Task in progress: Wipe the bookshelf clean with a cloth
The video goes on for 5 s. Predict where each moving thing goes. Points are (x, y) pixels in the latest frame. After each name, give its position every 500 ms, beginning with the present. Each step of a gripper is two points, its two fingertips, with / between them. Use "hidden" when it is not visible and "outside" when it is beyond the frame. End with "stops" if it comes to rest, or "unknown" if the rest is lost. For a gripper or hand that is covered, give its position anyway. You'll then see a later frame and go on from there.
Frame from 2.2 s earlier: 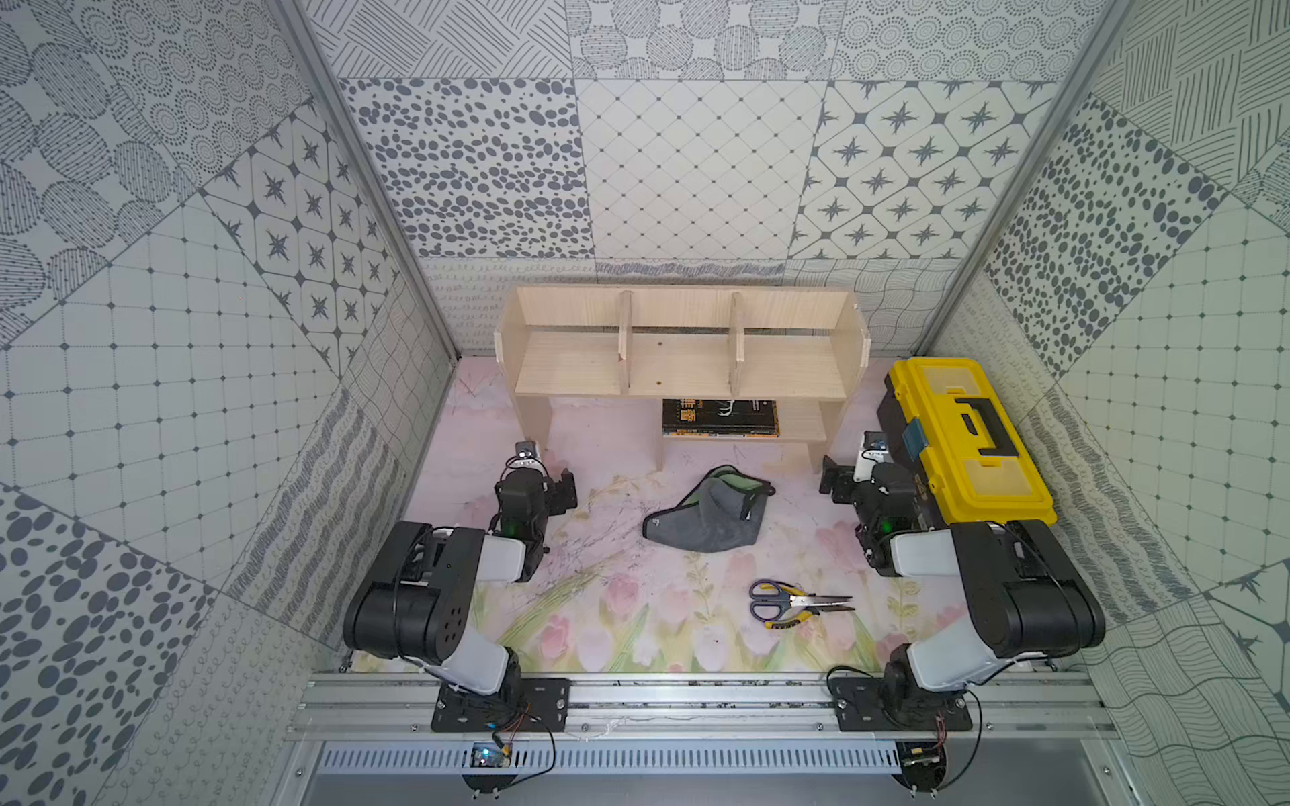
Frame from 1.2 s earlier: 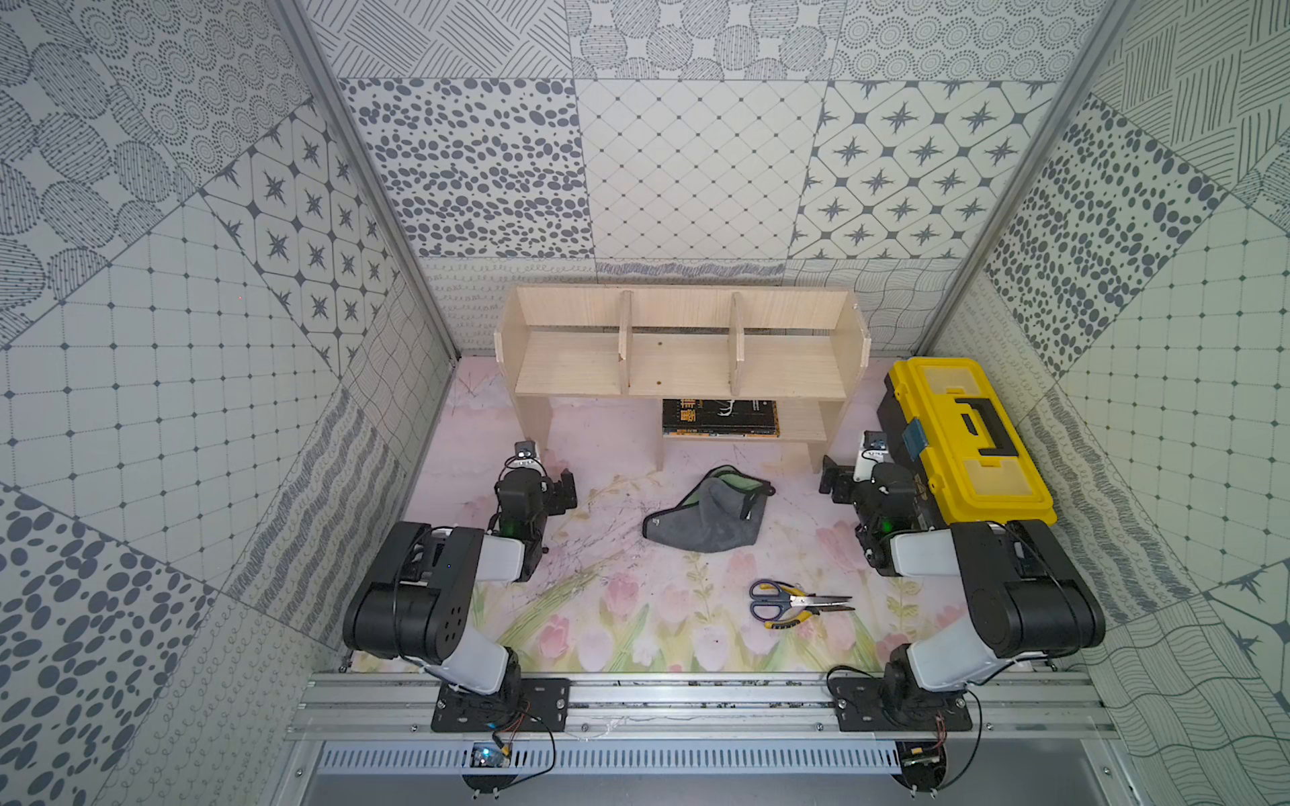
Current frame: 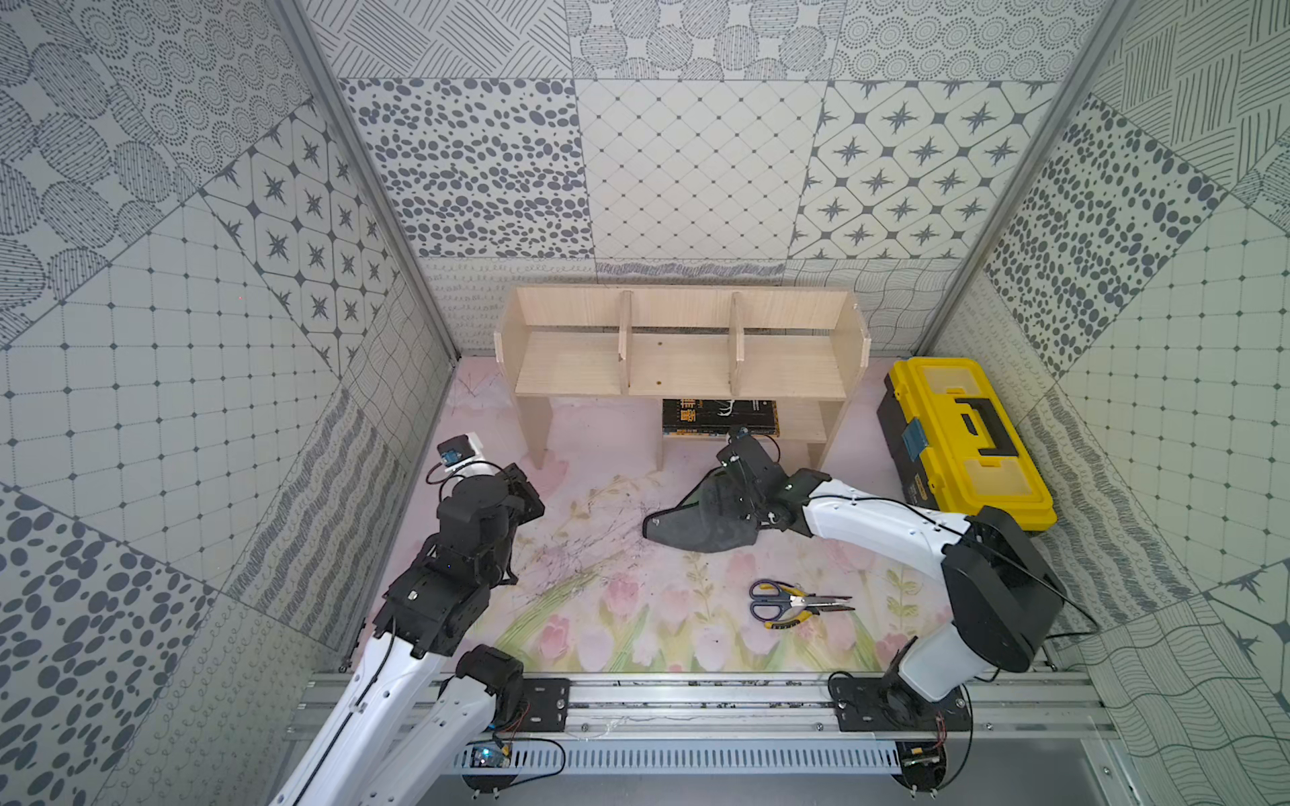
grey and green cloth: (709, 514) (700, 520) (701, 513) (720, 485) (686, 457) (695, 450) (724, 465) (676, 454) (763, 435) (715, 426) (705, 418)
robot's left gripper: (512, 468)/(514, 467) (499, 502)/(502, 500) (462, 460)/(500, 435) (485, 411)/(522, 388) (510, 380)/(527, 372) stops
robot's right gripper: (708, 492)/(755, 484) (669, 538)/(711, 518) (717, 532)/(722, 530) (722, 476)/(727, 476) (677, 446)/(681, 446) (668, 458)/(672, 457) (787, 441)/(793, 442) (658, 440)/(663, 438) (808, 434)/(814, 435) (755, 412)/(761, 411) (670, 407)/(676, 404)

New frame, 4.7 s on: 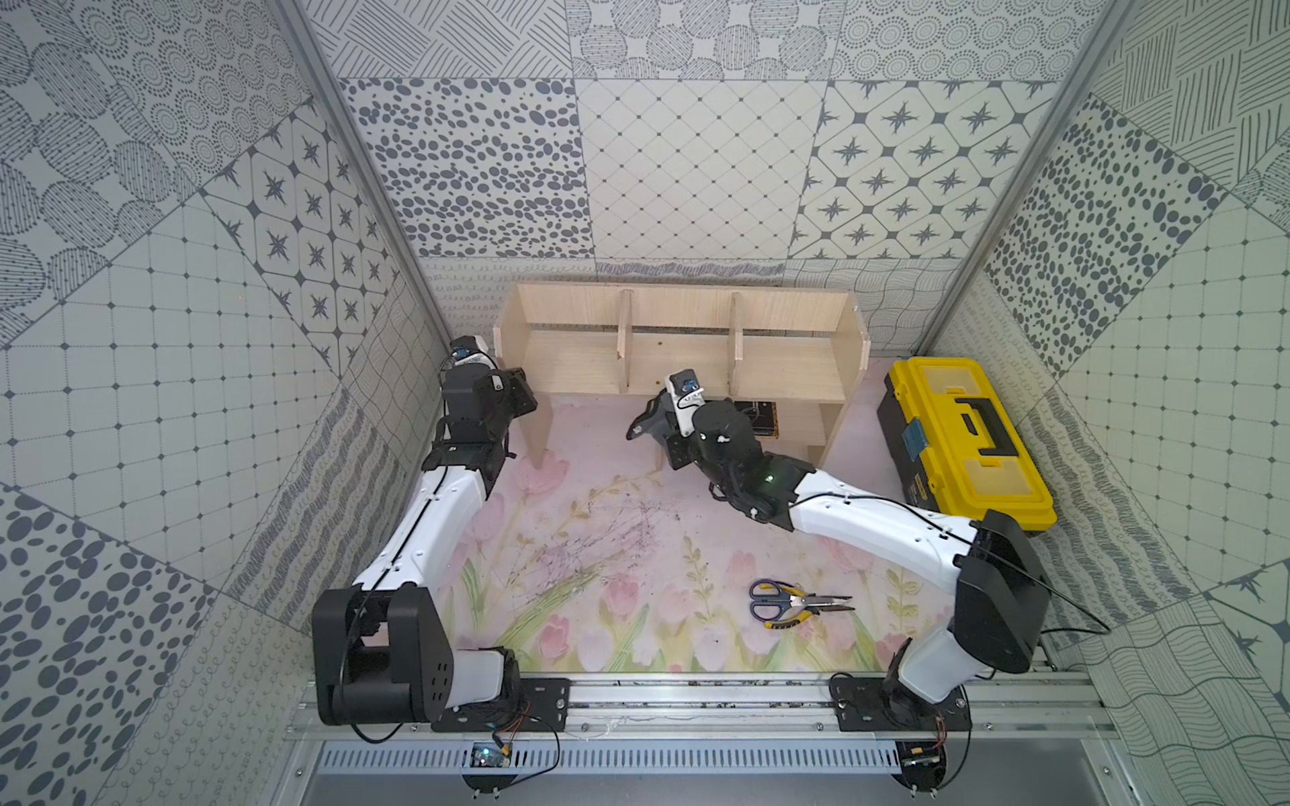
grey and green cloth: (659, 423) (746, 413) (798, 448) (818, 431) (815, 441) (761, 417) (697, 433) (660, 432) (670, 454) (764, 453) (752, 430)
robot's right gripper: (669, 411)/(675, 408) (766, 403)/(772, 402) (829, 453)/(834, 455) (847, 408)/(853, 410) (831, 451)/(837, 453) (750, 408)/(756, 407) (682, 435)/(687, 434) (668, 407)/(674, 405) (657, 468)/(662, 466) (789, 444)/(794, 445) (780, 410)/(786, 410)

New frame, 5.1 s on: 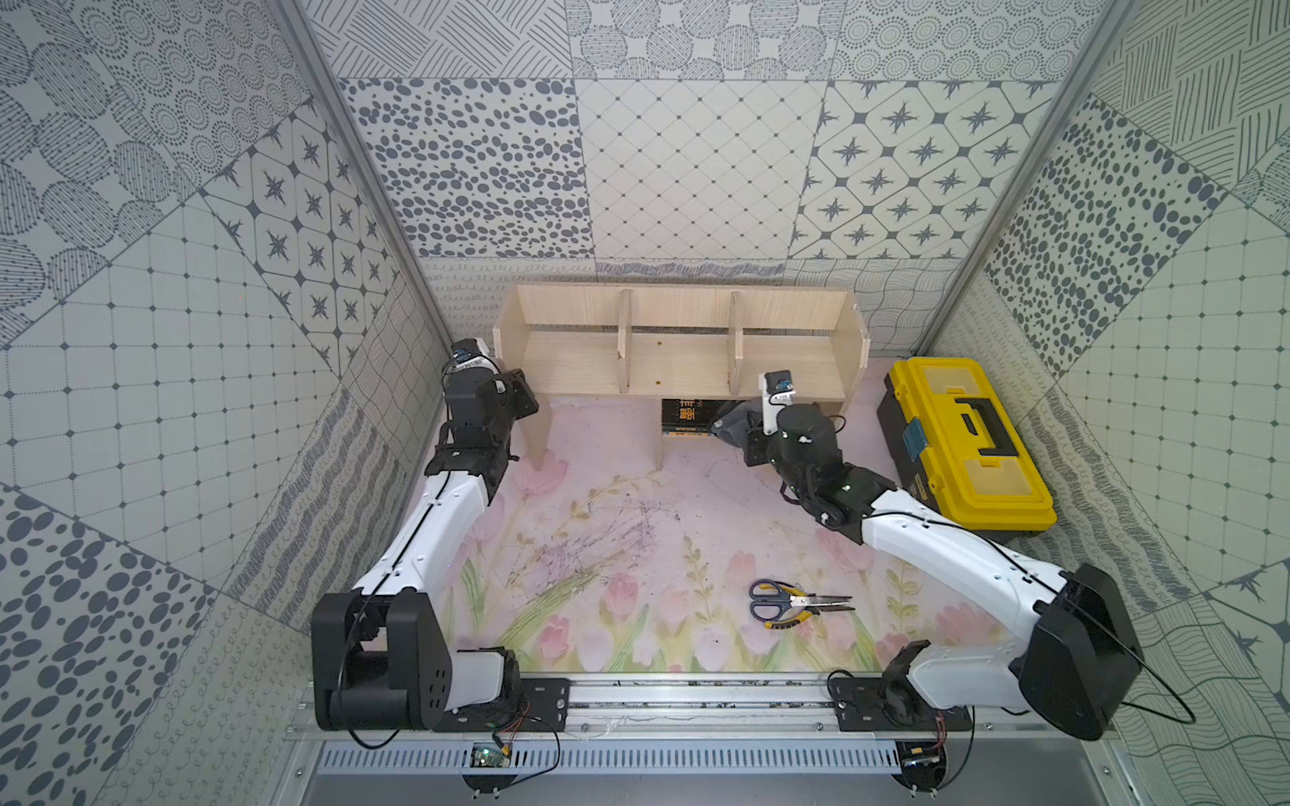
grey and green cloth: (742, 425) (655, 419) (764, 430) (820, 474) (743, 447) (634, 426) (632, 427) (581, 424) (639, 417) (568, 436) (538, 455)
robot's right gripper: (749, 413)/(755, 412) (666, 405)/(672, 403) (846, 399)/(852, 400) (837, 466)/(843, 468) (744, 432)/(750, 432) (645, 425)/(650, 423) (662, 447)/(667, 445) (577, 405)/(583, 403) (654, 407)/(659, 405) (585, 422)/(591, 419) (540, 435)/(545, 433)

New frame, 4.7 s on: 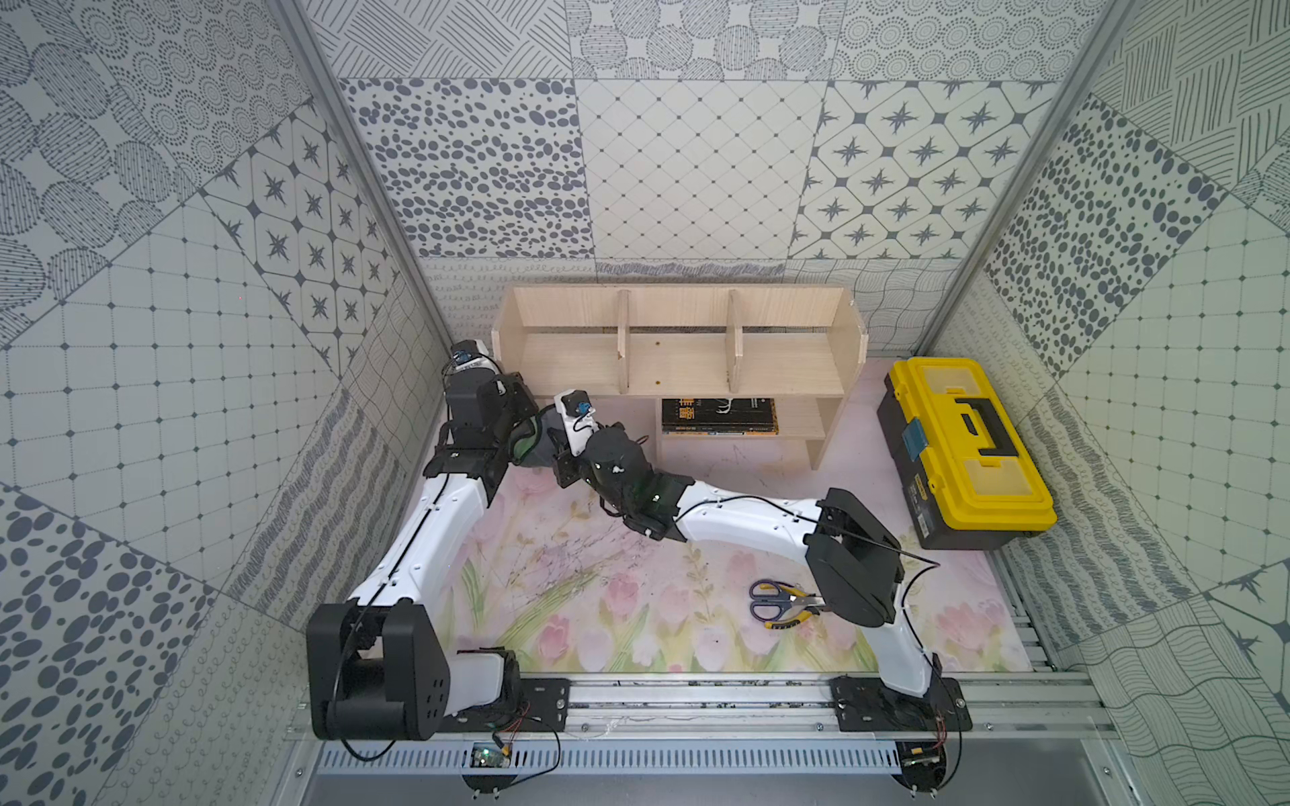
grey and green cloth: (540, 443) (536, 463) (532, 447) (533, 455) (567, 433) (656, 417) (772, 404) (802, 374) (780, 353) (782, 351) (779, 341)
robot's right gripper: (551, 426)/(556, 423) (545, 467)/(550, 465) (535, 414)/(541, 412) (543, 457)/(548, 455) (560, 427)/(566, 425) (713, 415)/(718, 414) (789, 432)/(795, 431) (817, 319)/(823, 319) (780, 353)/(811, 356) (782, 359)/(810, 360) (798, 324)/(804, 324)

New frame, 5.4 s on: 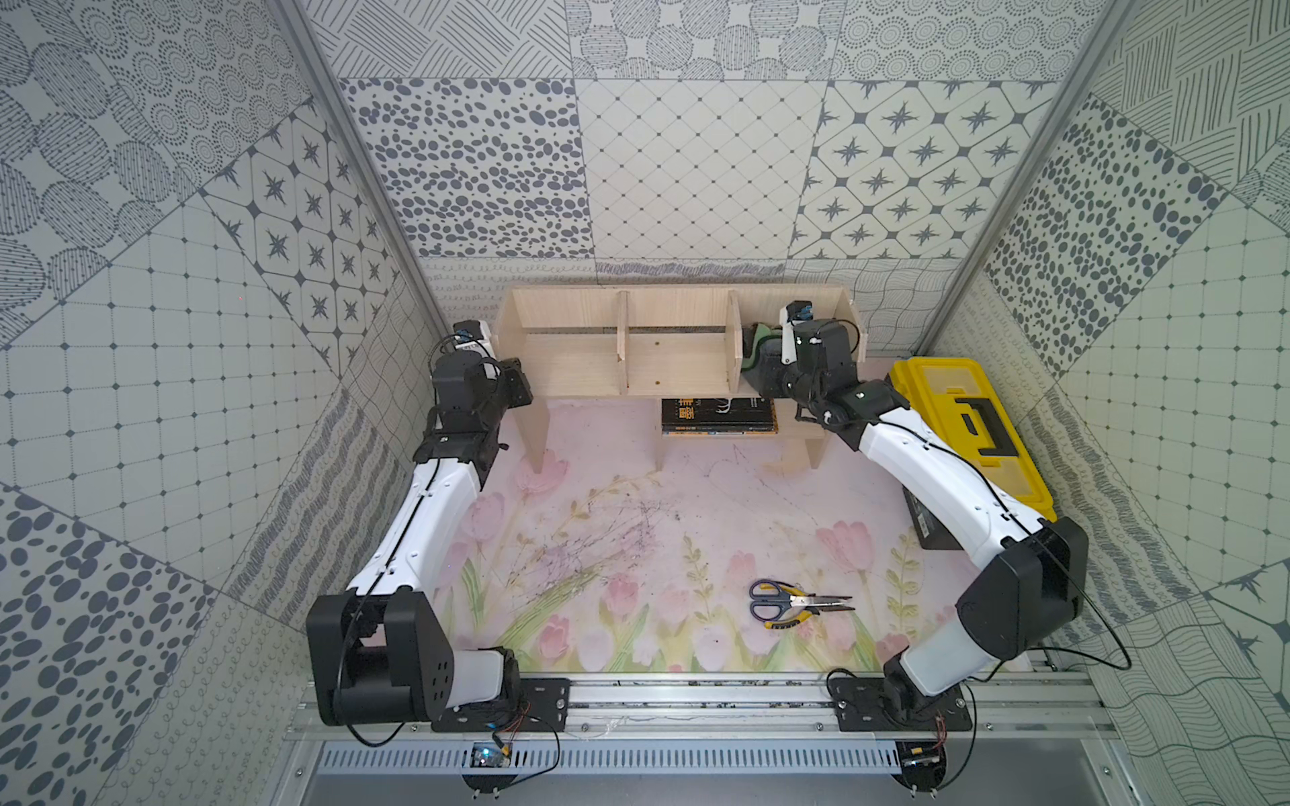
grey and green cloth: (768, 357) (798, 337) (764, 301) (763, 319) (770, 350) (786, 359) (767, 325) (770, 353) (775, 314) (686, 291) (658, 347)
robot's right gripper: (767, 362)/(773, 362) (836, 338)/(844, 338) (768, 285)/(775, 285) (857, 294)/(865, 295) (796, 355)/(802, 355) (805, 369)/(812, 369) (769, 307)/(776, 307) (780, 373)/(787, 372) (809, 307)/(816, 307) (690, 275)/(698, 273) (678, 383)/(684, 380)

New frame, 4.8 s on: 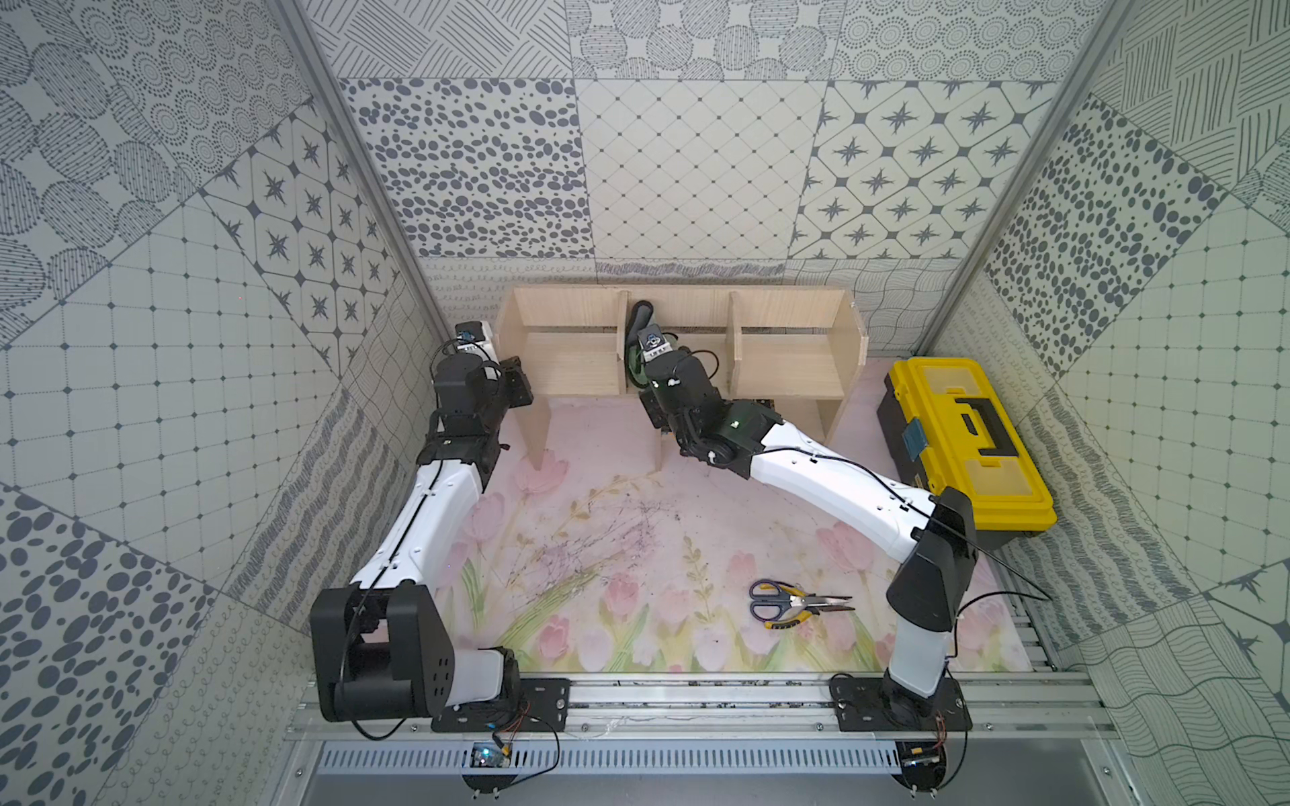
grey and green cloth: (647, 347) (666, 343) (645, 324) (653, 339) (657, 342) (654, 353) (653, 361) (669, 320) (675, 379) (713, 438) (728, 451)
robot's left gripper: (508, 363)/(520, 361) (509, 363)/(520, 361) (508, 363)/(520, 361) (509, 363)/(520, 361) (509, 363)/(520, 361) (509, 363)/(520, 361) (510, 363)/(521, 361) (510, 363)/(521, 361) (510, 363)/(521, 361) (476, 362)/(522, 344) (638, 406)/(674, 419)
robot's right gripper: (664, 372)/(670, 369) (712, 332)/(718, 330) (655, 313)/(661, 311) (667, 380)/(674, 378) (690, 324)/(696, 322) (703, 376)/(709, 374) (663, 384)/(670, 382) (695, 314)/(701, 313) (686, 388)/(692, 386) (749, 438)/(754, 435) (748, 446)/(750, 444)

